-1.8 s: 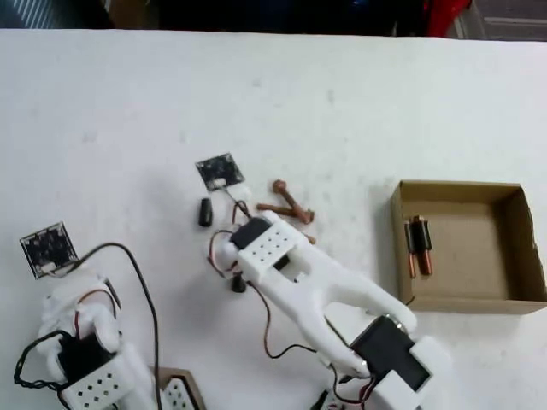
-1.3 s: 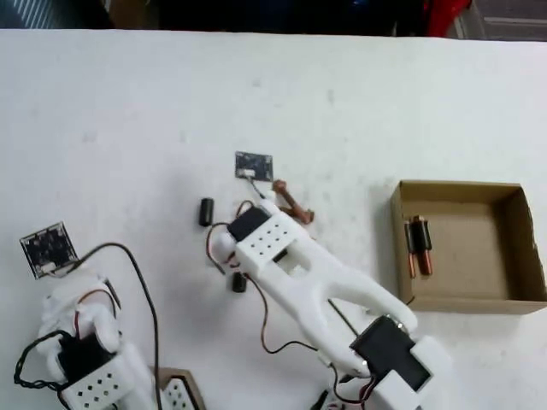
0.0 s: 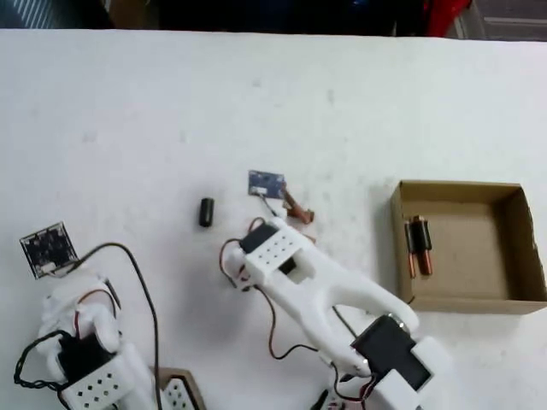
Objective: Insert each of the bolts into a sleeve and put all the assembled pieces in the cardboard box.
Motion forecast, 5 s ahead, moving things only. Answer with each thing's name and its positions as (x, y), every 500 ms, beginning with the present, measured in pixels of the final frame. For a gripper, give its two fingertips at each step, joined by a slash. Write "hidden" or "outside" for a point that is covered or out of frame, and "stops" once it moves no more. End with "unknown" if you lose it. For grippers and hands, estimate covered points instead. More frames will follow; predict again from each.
black sleeve: (241, 281) hidden hidden hidden hidden hidden hidden hidden hidden (354, 213) (359, 210)
left gripper: (89, 275)/(95, 274) (89, 275)/(95, 274) (89, 275)/(95, 274) (89, 275)/(95, 274) (88, 275)/(94, 274) (88, 274)/(94, 274) (89, 270)/(95, 269) (92, 253)/(98, 254) (99, 230)/(105, 232) (139, 217)/(149, 220) (199, 217)/(212, 223)
right gripper: (233, 281)/(255, 282) (243, 276)/(261, 272) (253, 271)/(267, 263) (262, 266)/(273, 253) (278, 255)/(289, 242) (293, 244)/(305, 232) (322, 228)/(336, 218) (350, 216)/(367, 209) (346, 217)/(364, 212) (345, 210)/(364, 206) (349, 208)/(369, 204)

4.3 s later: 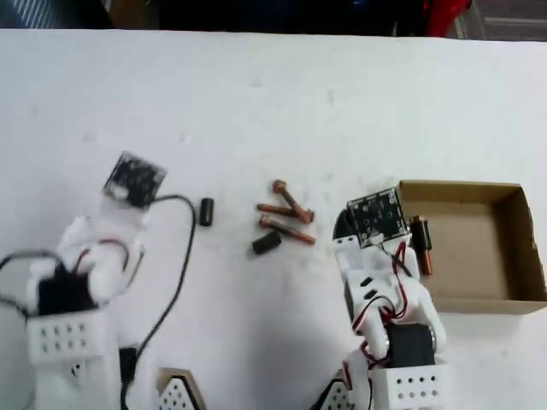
black sleeve: (352, 215) (356, 210) (362, 209) (362, 209) (362, 209) (360, 212) stops
copper bolt: (291, 201) (291, 201) (291, 201) (291, 201) (291, 201) (283, 201) (262, 196) (236, 202) (228, 215) (226, 219) (225, 225)
left gripper: (109, 218)/(117, 220) (185, 217)/(197, 221) (220, 217)/(236, 225) (257, 196)/(281, 202) (270, 193)/(321, 196) (272, 190)/(294, 193) (255, 187)/(268, 189) (230, 194)/(243, 198) (221, 210)/(233, 213) (218, 211)/(234, 214) (208, 211)/(245, 214)
right gripper: (344, 211)/(362, 208) (346, 208)/(367, 204) (352, 208)/(373, 204) (352, 208)/(373, 204) (352, 208)/(373, 204) (350, 211)/(371, 207) stops

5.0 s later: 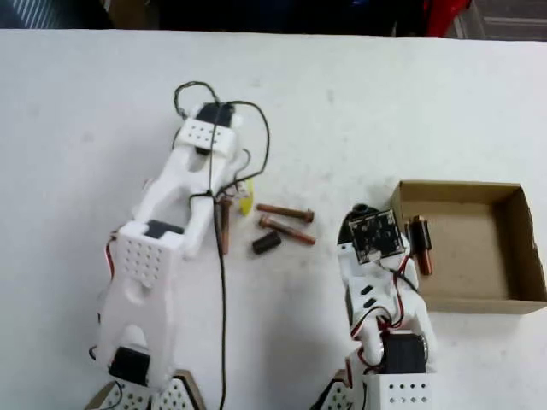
black sleeve: (360, 214) (360, 214) (360, 214) (359, 215) (347, 218) (324, 221) (303, 221) (288, 218) (272, 217) (256, 220) (256, 220)
copper bolt: (225, 225) (228, 225) (232, 224) (232, 224) (229, 219) (225, 212) (218, 212) (213, 195) (208, 174) (209, 167) (231, 177)
left gripper: (208, 211)/(245, 214) (225, 211)/(241, 214) (228, 211)/(240, 214) (227, 211)/(239, 215) (226, 205)/(238, 209) (223, 198)/(236, 202) (216, 198)/(230, 202) (207, 182)/(223, 185) (197, 161)/(215, 162) (195, 154)/(216, 152) (217, 163)/(238, 163)
right gripper: (350, 213)/(370, 208) (350, 213)/(370, 208) (350, 213)/(370, 208) (349, 214)/(369, 210) (337, 219)/(356, 213) (314, 221)/(333, 213) (291, 219)/(311, 211) (276, 217)/(295, 206) (260, 216)/(279, 204) (243, 220)/(262, 207) (243, 220)/(262, 207)

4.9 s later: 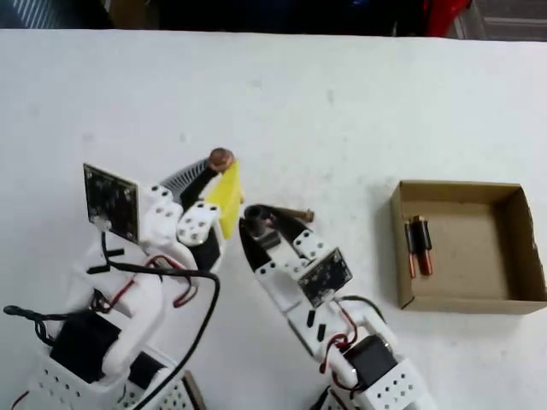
black sleeve: (256, 220) (256, 220) (256, 221) (254, 222) (253, 222) (254, 221) (254, 221) (256, 220) (279, 215) (334, 204) (394, 181)
copper bolt: (229, 174) (238, 183) (248, 194) (246, 201) (247, 208) (252, 215) (255, 219) (257, 221) (280, 218) (334, 205) (394, 183)
left gripper: (215, 161)/(236, 161) (223, 169)/(243, 170) (234, 178)/(255, 180) (233, 185)/(254, 186) (234, 191)/(262, 196) (239, 196)/(283, 211) (242, 199)/(296, 220) (228, 189)/(279, 209) (199, 185)/(236, 198) (155, 191)/(161, 192) (132, 209)/(138, 209)
right gripper: (243, 220)/(262, 207) (243, 220)/(262, 207) (242, 221)/(262, 207) (241, 222)/(261, 208) (241, 222)/(260, 209) (241, 221)/(262, 208) (242, 220)/(262, 208) (244, 219)/(264, 207) (268, 212)/(288, 202) (324, 196)/(345, 192) (382, 171)/(407, 172)

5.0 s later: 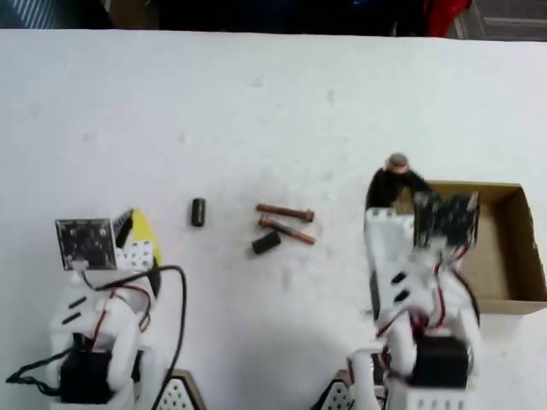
black sleeve: (394, 181) (446, 159) hidden hidden hidden hidden (435, 228) stops
copper bolt: (394, 183) (444, 170) hidden hidden hidden hidden (435, 238) stops
left gripper: (132, 209)/(138, 209) (135, 233)/(141, 234) (144, 256)/(151, 257) (146, 258)/(152, 259) (147, 261)/(153, 261) (139, 261)/(146, 261) (129, 261)/(136, 260) (117, 261)/(124, 260) (105, 265)/(111, 263) (99, 267)/(106, 266) (99, 267)/(106, 266)
right gripper: (382, 171)/(407, 172) (435, 162)/(456, 166) (454, 220)/(472, 223) (436, 226)/(457, 226) (417, 220)/(441, 216) (355, 221)/(377, 210) (293, 241)/(310, 222) (280, 252)/(290, 224) (274, 261)/(275, 230) (271, 263)/(268, 233) (268, 260)/(268, 230)

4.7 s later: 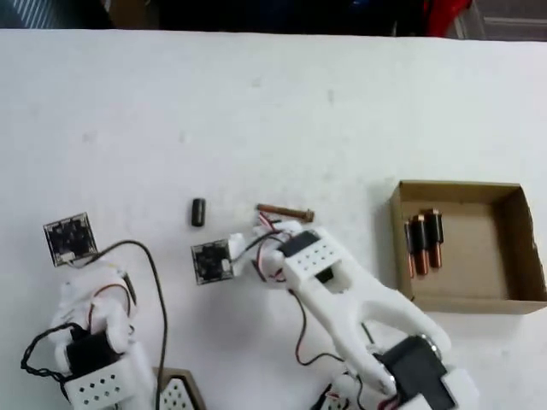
right gripper: (269, 262)/(267, 231) (267, 259)/(268, 230) (265, 255)/(270, 228) (255, 252)/(266, 227) (251, 251)/(263, 230) (252, 252)/(262, 235) (253, 252)/(262, 237) (254, 252)/(262, 237) (259, 248)/(268, 233) (278, 222)/(288, 207) (311, 221)/(324, 206)

